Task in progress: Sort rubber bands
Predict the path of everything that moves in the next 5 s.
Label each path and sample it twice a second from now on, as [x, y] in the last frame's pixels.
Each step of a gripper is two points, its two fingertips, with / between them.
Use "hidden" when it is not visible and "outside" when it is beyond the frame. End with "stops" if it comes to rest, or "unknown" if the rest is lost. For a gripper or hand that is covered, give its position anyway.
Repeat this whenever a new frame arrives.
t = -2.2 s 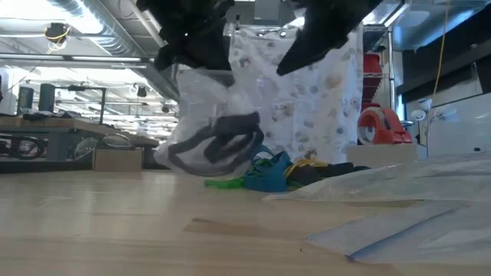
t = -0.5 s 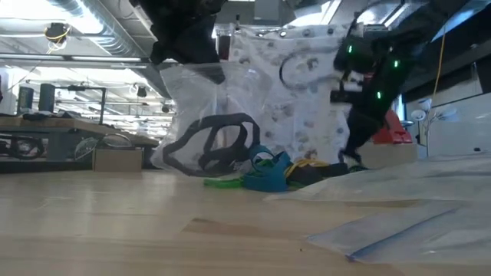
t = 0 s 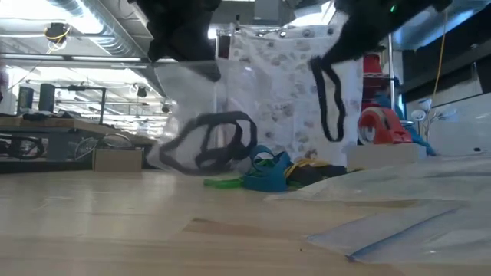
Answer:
clear zipper bag with black bands: [209, 117] [175, 90] [178, 91] [180, 91] [182, 89] [184, 87] [186, 86] [190, 83] [202, 74] [214, 65] [219, 61]
black rubber band: [328, 100] [335, 88] [274, 132] [240, 171] [234, 185] [232, 184] [227, 184] [224, 183] hidden hidden hidden
robot's left gripper: [217, 78]/[217, 78] [187, 54]/[187, 54] [188, 56]/[188, 56] [188, 56]/[188, 56] [190, 54]/[190, 54] [192, 53]/[192, 53] [192, 52]/[192, 52] [195, 50]/[195, 50] [190, 44]/[190, 44] [211, 32]/[211, 32] [221, 19]/[221, 19]
robot's right gripper: [317, 65]/[317, 65] [311, 36]/[311, 36] [236, 82]/[236, 83] [232, 121]/[225, 122] [216, 173]/[218, 176] [211, 179]/[212, 182] [199, 194]/[203, 193] [200, 185]/[200, 184] [220, 58]/[220, 58] outside outside

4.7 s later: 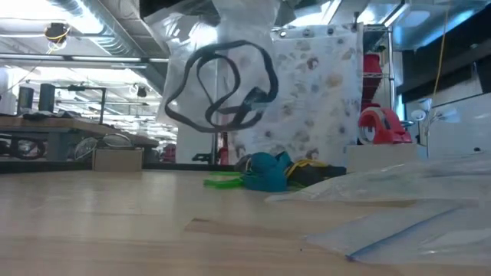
clear zipper bag with black bands: [215, 63] [218, 60] [204, 63] [189, 61] [188, 73] [185, 77] [180, 80] [174, 82] [169, 91] [167, 94] [165, 91]
black rubber band: hidden hidden [229, 23] [231, 45] [229, 59] [217, 73] [203, 87] [189, 101] [174, 117] [169, 120] [166, 120]
wide black rubber band: [315, 174] [315, 174] [315, 174] [315, 174] [315, 174] [315, 174] [315, 174] [315, 174] [319, 170] [334, 113] [338, 94]
yellow rubber band: [305, 166] [305, 166] [305, 166] [305, 166] [305, 166] [305, 166] [305, 166] [305, 166] [305, 165] [319, 160] [323, 178]
robot's left gripper: [218, 22]/[218, 22] [224, 15]/[224, 15] [217, 17]/[217, 17] [217, 18]/[217, 18] [225, 29]/[225, 29] [204, 55]/[204, 55] [203, 10]/[203, 10] [181, 49]/[181, 49] [180, 55]/[180, 55] [180, 55]/[180, 55] [178, 52]/[178, 52]
robot's right gripper: outside outside [211, 12]/[211, 12] [230, 49]/[230, 49] [221, 57]/[223, 59] [240, 30]/[242, 37] [302, 88]/[296, 87] [326, 157]/[313, 157] [302, 188]/[298, 185] [352, 74]/[351, 75] [339, 19]/[338, 20]

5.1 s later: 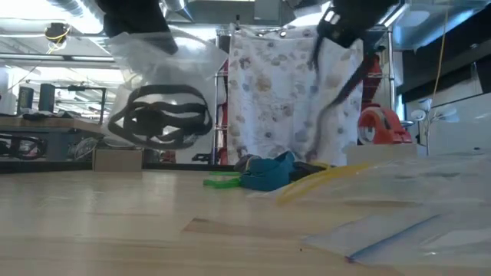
clear zipper bag with black bands: [164, 90] [161, 86] [147, 86] [140, 90] [142, 90] [151, 86] stops
black rubber band: [165, 120] [164, 115] [151, 114] [145, 118] [146, 118] [156, 113] stops
wide black rubber band: [338, 92] [375, 89] [213, 150] [230, 189] [230, 189] [229, 189] [224, 188] stops
robot's left gripper: [176, 50]/[176, 50] [173, 47]/[173, 47] [154, 51]/[154, 51] [152, 53]/[152, 53] [156, 51]/[156, 51] [163, 44]/[163, 44] stops
robot's right gripper: [358, 31]/[357, 33] outside [230, 105]/[226, 110] [244, 112]/[237, 121] [214, 168]/[224, 177] [206, 172]/[219, 181] [189, 170]/[203, 182] [184, 180]/[197, 185] [192, 184]/[204, 187] [189, 160]/[200, 167] [214, 178]/[228, 187]

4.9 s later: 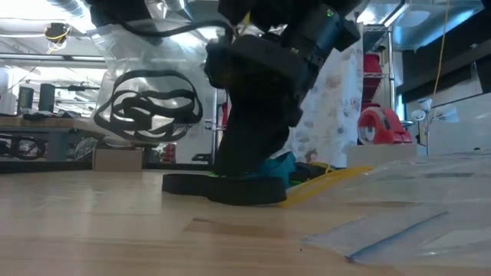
clear zipper bag with black bands: [150, 84] [150, 83] [150, 82] [152, 81] [151, 82] [149, 88] [172, 96] [187, 91] [193, 94] stops
black rubber band: [155, 111] [155, 110] [155, 110] [157, 109] [157, 111] [155, 121] [180, 135] [195, 130] [200, 131] [201, 126] [203, 126]
wide black rubber band: [224, 189] [226, 189] [220, 188] [227, 181] [236, 158] [257, 61] [250, 9] [243, 4] [221, 4] stops
robot's left gripper: [161, 42]/[161, 42] [162, 41]/[162, 41] [163, 40]/[163, 40] [163, 40]/[163, 40] [162, 39]/[162, 39] [161, 45]/[161, 45] [187, 52]/[187, 52] [199, 37]/[199, 37] [204, 45]/[204, 45] stops
robot's right gripper: [219, 174]/[231, 182] [195, 182]/[214, 193] [177, 187]/[201, 194] [192, 199]/[202, 195] [208, 166]/[208, 166] [230, 24]/[230, 24] outside outside outside outside outside

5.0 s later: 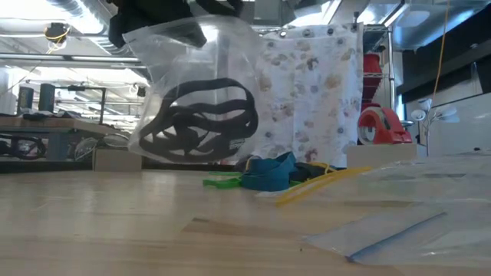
clear zipper bag with black bands: [195, 90] [182, 82] [168, 79] [149, 100] [139, 110] [134, 112] [84, 110] [35, 107] [21, 106] [7, 104] [10, 103]
black rubber band: [203, 126] [186, 119] [170, 116] [152, 131] [141, 139] [137, 141] [87, 144] [37, 147] [22, 147] [7, 146] [12, 144]
wide black rubber band: [219, 4] [220, 9] [207, 38] [138, 157] [107, 207] [101, 210] [101, 210] [101, 210] [90, 213] [80, 216] [101, 211]
robot's left gripper: [204, 43]/[204, 43] [194, 24]/[194, 24] [193, 29]/[193, 29] [162, 62]/[162, 62] [151, 71]/[151, 71] [146, 73]/[146, 73] [98, 70]/[98, 70] [58, 61]/[58, 61] [20, 48]/[20, 48] [14, 45]/[14, 45] [21, 42]/[21, 42]
robot's right gripper: outside outside [203, 8]/[204, 8] [221, 38]/[224, 47] [239, 103]/[234, 108] [228, 94]/[226, 103] [146, 85]/[172, 106] [32, 122]/[104, 151] outside/[75, 202] [21, 227]/[88, 223] [60, 218]/[66, 218]

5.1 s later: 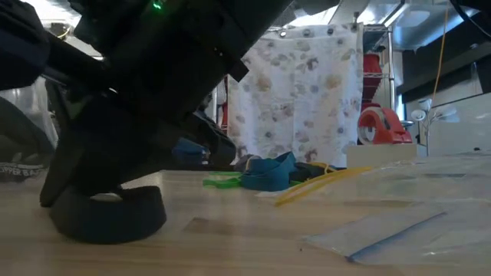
clear zipper bag with black bands: [11, 103] [15, 98] [15, 98] [15, 98] [15, 98] [15, 98] [15, 96] [20, 97] [30, 97] [48, 90] [69, 81]
black rubber band: [14, 144] [14, 143] [14, 143] [14, 143] [14, 143] [14, 143] hidden hidden [28, 146] [47, 128] [68, 121]
wide black rubber band: [107, 210] [109, 209] [109, 209] [101, 209] [101, 210] [100, 210] [64, 194] hidden hidden hidden hidden
robot's left gripper: [21, 42]/[21, 42] [20, 41]/[20, 41] [19, 41]/[19, 41] [19, 41]/[19, 41] [19, 41]/[19, 41] [17, 38]/[17, 38] [12, 30]/[12, 30] [8, 29]/[8, 29] [8, 34]/[8, 34] outside [84, 3]/[84, 3]
robot's right gripper: [48, 219]/[55, 219] [58, 143]/[119, 155] [102, 170]/[156, 174] [44, 187]/[116, 202] [7, 168]/[89, 189] [30, 210]/[104, 208] [55, 240]/[112, 226] [108, 202]/[109, 202] outside outside outside

